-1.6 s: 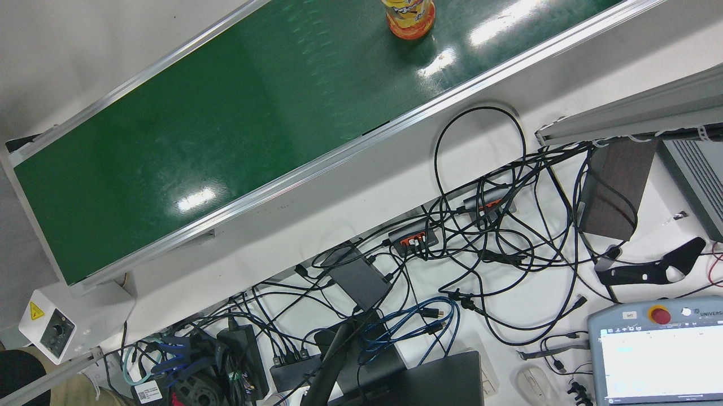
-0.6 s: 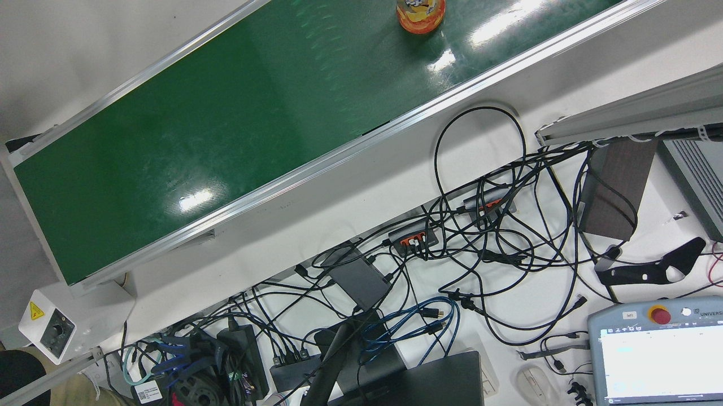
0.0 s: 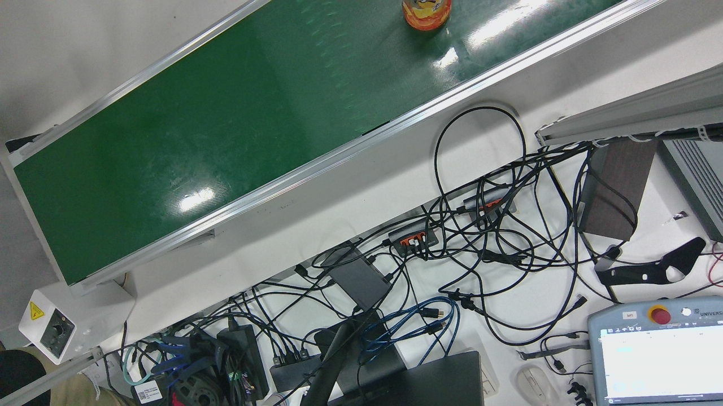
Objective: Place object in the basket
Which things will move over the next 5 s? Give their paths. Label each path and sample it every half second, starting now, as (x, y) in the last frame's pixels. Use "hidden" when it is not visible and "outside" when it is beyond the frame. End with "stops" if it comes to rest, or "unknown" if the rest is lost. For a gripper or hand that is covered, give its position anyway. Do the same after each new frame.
orange drink bottle with yellow label: (426, 8) (432, 7) (437, 6) (442, 5) (446, 5) (452, 4) (457, 3) (462, 2) (468, 2) (471, 1) hidden

